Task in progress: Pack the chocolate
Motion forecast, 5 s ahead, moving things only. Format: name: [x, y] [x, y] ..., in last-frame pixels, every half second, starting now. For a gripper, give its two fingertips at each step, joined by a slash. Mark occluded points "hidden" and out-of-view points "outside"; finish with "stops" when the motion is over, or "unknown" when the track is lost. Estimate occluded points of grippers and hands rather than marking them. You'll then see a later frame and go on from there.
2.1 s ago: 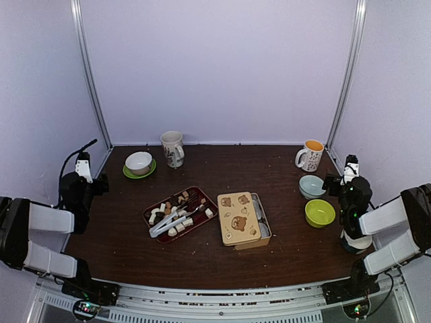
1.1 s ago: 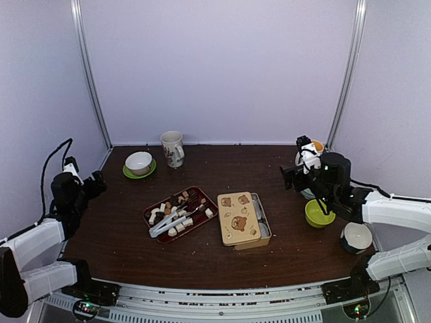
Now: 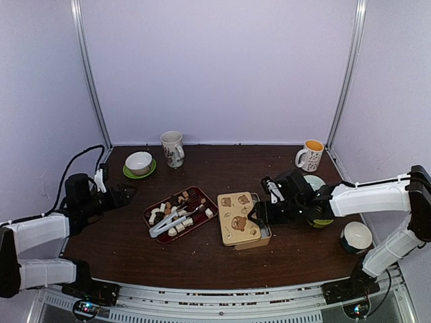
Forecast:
bear-print tin lid: [238, 218] [238, 218] [238, 218] [236, 218] [233, 218] [230, 217] [229, 208] [243, 182] [260, 205] [253, 213] hidden
robot's left gripper: [123, 193]/[137, 188] [147, 205]/[160, 203] [185, 221]/[198, 219] [205, 221]/[216, 217] [214, 224]/[222, 220] [216, 226]/[223, 222] [208, 213]/[214, 211] [198, 205]/[205, 205] [194, 206]/[202, 206] [191, 207]/[200, 207] [190, 208]/[200, 208]
robot's right gripper: [248, 217]/[263, 217] [242, 220]/[255, 222] [242, 221]/[252, 223] [243, 222]/[252, 225] [242, 222]/[249, 225] [238, 218]/[240, 219] [235, 214]/[236, 215] [252, 181]/[253, 181] [262, 215]/[263, 214] [250, 226]/[253, 224] [239, 236]/[244, 232]

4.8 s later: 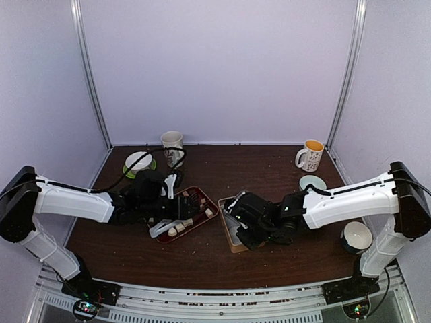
bear-print tin lid: hidden [255, 216] [255, 216] [254, 216] [254, 216] [253, 216] [254, 208] [268, 199] [276, 198] stops
robot's left gripper: [190, 208]/[199, 208] [190, 209]/[200, 208] [191, 210]/[201, 210] [192, 211]/[202, 211] [192, 211]/[203, 212] [192, 211]/[203, 212] [190, 211]/[201, 212] [173, 202]/[187, 204] [157, 199]/[174, 204] [157, 202]/[177, 213] [169, 208]/[183, 219]
robot's right gripper: [242, 234]/[247, 229] [239, 230]/[245, 226] [261, 199]/[270, 196] [265, 210]/[271, 208] [265, 208]/[270, 206] [264, 209]/[268, 208] [267, 202]/[267, 202] [292, 183]/[292, 183] [288, 188]/[293, 188] [291, 165]/[311, 165] [313, 167]/[338, 166]

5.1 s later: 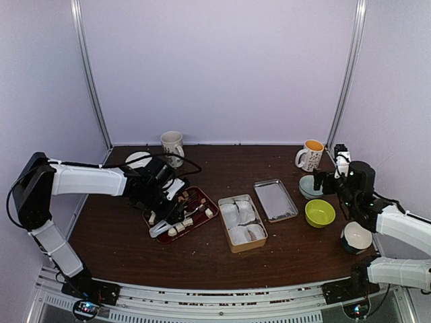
white-handled metal tongs: [176, 217] [177, 216] [178, 212] [177, 208] [179, 216] [179, 218] [177, 217] [171, 213] [167, 214] [169, 216] [167, 212]
robot's left gripper: [169, 209]/[183, 220] [171, 215]/[181, 223] [174, 216]/[181, 221] [169, 207]/[177, 212] [173, 216]/[183, 222] [169, 220]/[184, 228] [168, 223]/[177, 228] [162, 215]/[170, 220] [158, 217]/[168, 222] [160, 217]/[169, 223] [160, 215]/[167, 220]

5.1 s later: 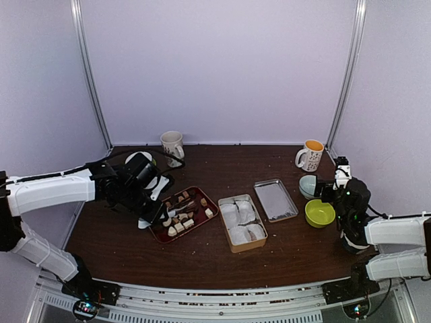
white-handled metal tongs: [167, 211] [167, 209] [169, 211] [173, 212] [175, 210] [176, 209] [178, 206] [189, 201] [209, 203] [216, 211] [214, 213]
dark chocolate piece: [196, 202] [196, 202] [196, 202] [196, 202] [196, 202] [196, 201] [200, 198] [215, 191] [236, 192] [241, 202] [242, 206]
robot's left gripper: [159, 214]/[167, 218] [159, 212]/[166, 217] [161, 213]/[168, 218] [166, 214]/[174, 219] [163, 209]/[173, 215] [167, 210]/[176, 215] [169, 207]/[175, 211] [182, 203]/[188, 206] [202, 207]/[207, 210] [210, 214]/[215, 217] [210, 214]/[218, 218]
robot's right gripper: [317, 175]/[343, 175] [321, 172]/[346, 172] [320, 171]/[343, 170] [321, 168]/[343, 167] stops

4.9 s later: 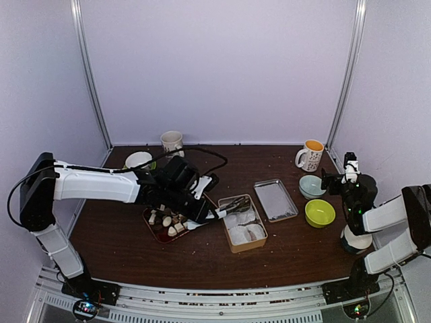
white-handled metal tongs: [218, 213] [202, 211] [186, 209] [183, 218] [185, 221] [186, 217] [184, 210] [197, 210] [199, 216] [200, 216] [196, 214]
white chocolate piece: hidden hidden [209, 213] [209, 213] [208, 211] [207, 206] [208, 198] [224, 198] [226, 206] [228, 207] [231, 213]
robot's left gripper: [211, 216]/[217, 218] [206, 209]/[214, 212] [177, 209]/[187, 213] [168, 219]/[180, 224] [173, 223]/[184, 227] [178, 221]/[186, 224] [176, 211]/[183, 215] [188, 212]/[194, 215] [190, 219]/[196, 222] [191, 217]/[198, 221] [188, 214]/[197, 219]

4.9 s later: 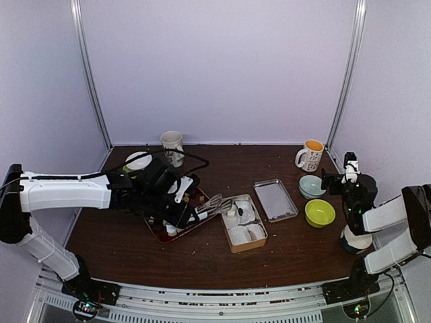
white-handled metal tongs: [199, 215] [177, 209] [181, 210] [183, 211] [179, 207] [196, 214] [207, 236] [204, 233] [189, 212] [169, 218] [165, 222]
caramel-brown chocolate piece: [202, 200] [202, 200] [202, 200] [201, 199] [199, 193] [228, 203] [241, 233] [242, 240] stops
robot's left gripper: [189, 215]/[198, 220] [169, 209]/[180, 212] [171, 217]/[182, 219] [176, 213]/[184, 215] [173, 209]/[180, 211] [187, 215]/[191, 218] [198, 237]/[201, 241] [195, 234]/[201, 241] [180, 212]/[188, 219] [160, 214]/[169, 222] [156, 218]/[164, 226]

